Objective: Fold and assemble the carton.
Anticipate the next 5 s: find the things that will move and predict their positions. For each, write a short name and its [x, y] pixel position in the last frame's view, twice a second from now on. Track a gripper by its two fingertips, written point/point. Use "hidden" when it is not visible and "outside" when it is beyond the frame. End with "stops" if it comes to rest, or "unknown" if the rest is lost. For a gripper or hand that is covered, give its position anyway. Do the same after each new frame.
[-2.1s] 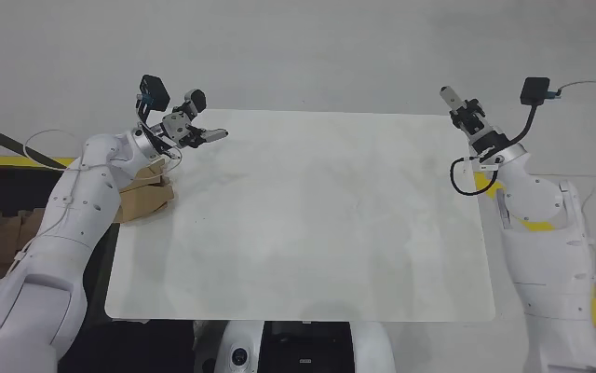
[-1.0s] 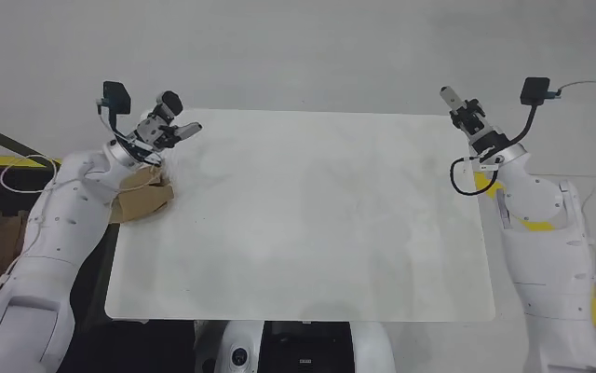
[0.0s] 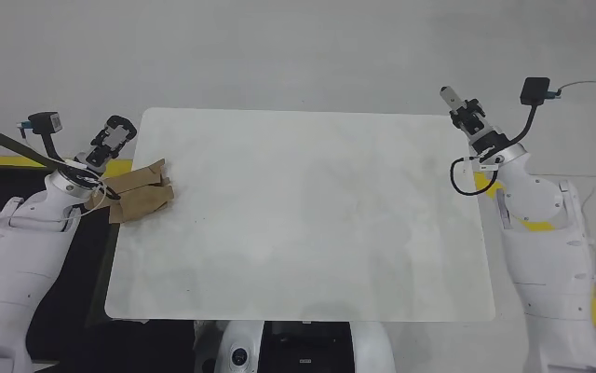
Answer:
brown cardboard carton: [133, 191] [133, 191] [133, 191] [133, 191] [133, 191] [133, 191] [135, 189] [134, 165] [173, 143] [230, 143] [269, 151]
robot's left gripper: [127, 120]/[124, 129] [124, 120]/[120, 125] [62, 136]/[36, 127] [39, 164]/[11, 146] [43, 193]/[36, 166] [77, 209]/[78, 184] [99, 203]/[100, 187] [89, 163]/[89, 163] [128, 118]/[128, 118] [202, 120]/[202, 120] [241, 123]/[241, 123]

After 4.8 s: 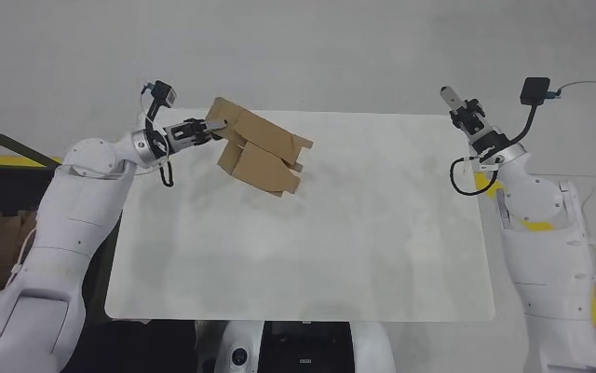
brown cardboard carton: [260, 147] [283, 158] [283, 158] [286, 169] [293, 189] [300, 200] [308, 211] [313, 217] [314, 215] [312, 216] [316, 197]
robot's left gripper: [227, 122]/[227, 122] [255, 127]/[255, 127] [255, 127]/[255, 127] [261, 138]/[261, 138] [283, 151]/[283, 151] [300, 161]/[300, 161] [300, 169]/[300, 169] [308, 177]/[309, 177] [307, 173]/[307, 173] [304, 175]/[304, 175] [294, 157]/[298, 162]
robot's right gripper: [443, 89]/[459, 101] [443, 89]/[459, 101] [443, 89]/[459, 101] [397, 125]/[410, 128] [370, 174]/[373, 165] [358, 187]/[358, 183] [351, 195]/[351, 191] [336, 199]/[336, 199] [324, 209]/[325, 209] [320, 210]/[320, 210] [327, 197]/[327, 197]

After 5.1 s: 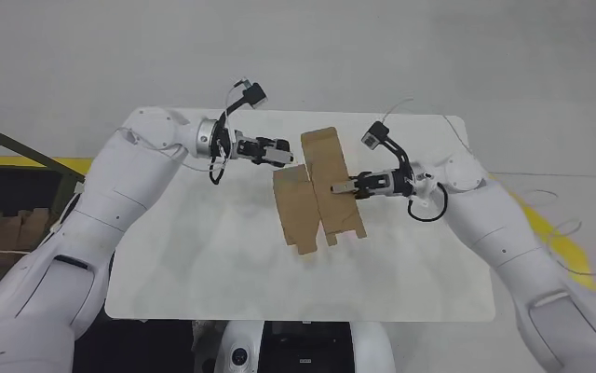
brown cardboard carton: [318, 192] [339, 149] [349, 141] [359, 133] [356, 141] [353, 148] [349, 162] [345, 202] [344, 213] [336, 212] [333, 217]
robot's left gripper: [289, 155]/[292, 159] [283, 156]/[280, 157] [306, 161]/[310, 160] [323, 158]/[330, 158] [326, 149]/[329, 147] [326, 146]/[326, 146] [309, 169]/[309, 169] [307, 204]/[307, 204] [305, 210]/[305, 210] [299, 211]/[299, 211] [301, 213]/[301, 213]
robot's right gripper: [330, 189]/[330, 189] [354, 151]/[354, 151] [367, 142]/[367, 142] [373, 135]/[372, 135] [367, 133]/[367, 133] [371, 129]/[366, 139] [404, 147]/[379, 169] [393, 171]/[377, 184] [390, 186]/[373, 196] [383, 197]/[373, 200] [380, 197]/[374, 202]

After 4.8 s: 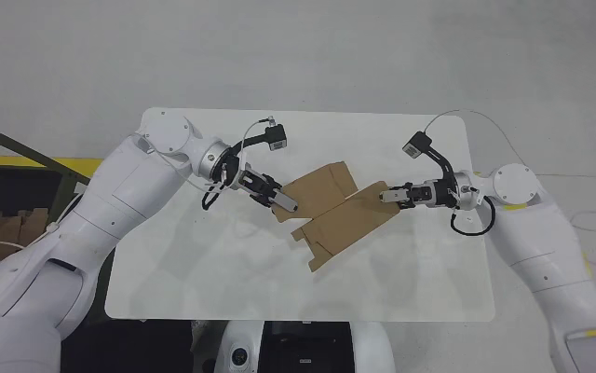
brown cardboard carton: [334, 212] [332, 225] [332, 223] [332, 221] [332, 220] [340, 195] [343, 180] [346, 186] [343, 188] [338, 191] [334, 193]
robot's left gripper: [298, 209]/[298, 209] [297, 221]/[297, 221] [297, 219]/[297, 219] [297, 217]/[297, 217] [295, 212]/[296, 209] [291, 186]/[287, 172] [290, 168]/[294, 152] [292, 173]/[298, 155] [300, 170]/[306, 150] [301, 165]/[303, 149] [305, 163]/[309, 145]
robot's right gripper: [383, 197]/[373, 200] [379, 202]/[373, 206] [372, 214]/[364, 217] [363, 218]/[360, 219] [361, 220]/[361, 220] [379, 198]/[379, 198] [368, 192]/[368, 192] [369, 199]/[369, 199] [367, 200]/[367, 201] [362, 202]/[362, 202] [358, 204]/[358, 205]

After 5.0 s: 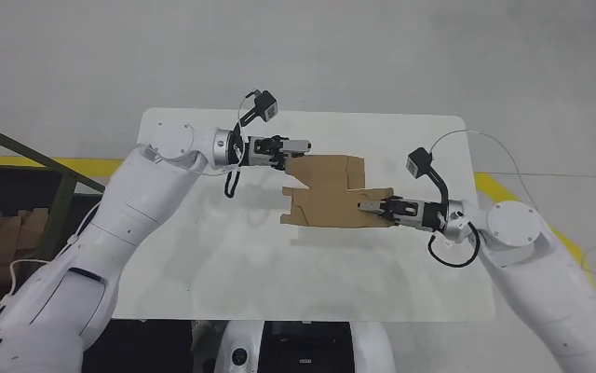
brown cardboard carton: [334, 193] [336, 192] [337, 191] [337, 191] [327, 191] [322, 195] [324, 200] [328, 203] [333, 200] [335, 193] [336, 191]
robot's left gripper: [305, 163]/[309, 145] [306, 169]/[313, 152] [309, 170]/[313, 163] [312, 168]/[313, 166] [312, 167]/[312, 166] [313, 174]/[313, 174] [316, 181]/[316, 181] stops
robot's right gripper: [358, 204]/[358, 205] [359, 203]/[359, 203] [361, 202]/[361, 203] [360, 204]/[360, 204] [375, 188]/[379, 199] [387, 202]/[374, 201] [364, 196]/[352, 195] [357, 194]/[338, 201] [361, 185]/[340, 192] [350, 179]/[337, 184] [342, 179]/[337, 181]

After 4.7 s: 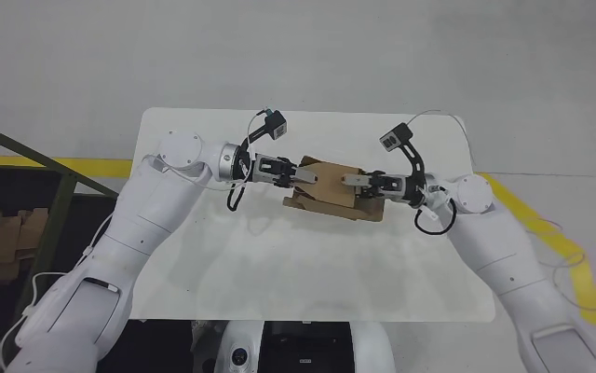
brown cardboard carton: [334, 190] [337, 191] [339, 191] [336, 194] [332, 198] [330, 200] [330, 205] [330, 210] [332, 209] [335, 201] [338, 192]
robot's left gripper: [318, 179]/[318, 179] [318, 179]/[318, 179] [317, 181]/[319, 176] [307, 183]/[305, 171] [316, 182]/[314, 174] [322, 182]/[329, 176] [311, 181]/[310, 174] [305, 175]/[305, 164] [306, 174]/[307, 163] [312, 176]/[314, 165] [304, 170]/[308, 159]
robot's right gripper: [345, 178]/[336, 182] [340, 179]/[339, 180] [337, 178]/[337, 178] [331, 181]/[331, 181] [324, 185]/[324, 185] [322, 188]/[322, 188] [337, 181]/[337, 181] [332, 195]/[332, 195] [320, 206]/[320, 206] [311, 208]/[311, 208] [327, 189]/[327, 189]

